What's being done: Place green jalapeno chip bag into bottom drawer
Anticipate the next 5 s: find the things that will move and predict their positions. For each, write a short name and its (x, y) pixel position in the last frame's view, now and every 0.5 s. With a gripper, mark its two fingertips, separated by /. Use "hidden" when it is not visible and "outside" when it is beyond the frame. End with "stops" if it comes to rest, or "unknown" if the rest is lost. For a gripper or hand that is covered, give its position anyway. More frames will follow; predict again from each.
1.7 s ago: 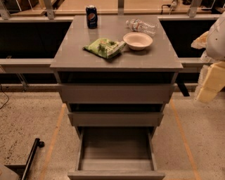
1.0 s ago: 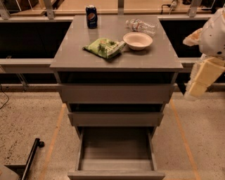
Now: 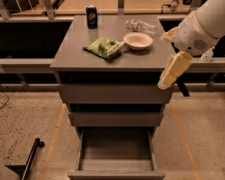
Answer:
green jalapeno chip bag: (105, 48) (105, 48) (105, 48) (105, 48) (105, 48) (105, 48) (104, 48) (103, 49) (102, 49) (103, 50) (106, 56)
robot gripper: (162, 86)/(161, 39) (141, 78)/(143, 36) (121, 69)/(125, 33) (115, 69)/(121, 34) (110, 69)/(117, 36) (104, 66)/(112, 37) (102, 61)/(107, 40) (101, 56)/(102, 46) (103, 53)/(103, 48) (105, 49)/(106, 46) (107, 50)/(109, 47)

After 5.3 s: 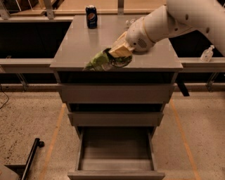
green jalapeno chip bag: (108, 60) (111, 75) (110, 78) (110, 96) (110, 125) (109, 131) (108, 138) (107, 145) (107, 147) (106, 150) (106, 154)
robot gripper: (110, 53)/(111, 49) (113, 67)/(114, 62) (111, 70)/(112, 65) (112, 90)/(113, 85) (113, 120)/(114, 116) (111, 126)/(112, 123) (109, 133)/(110, 129) (109, 140)/(110, 137) (108, 143)/(109, 140) (107, 146)/(108, 143) (107, 150)/(108, 147)

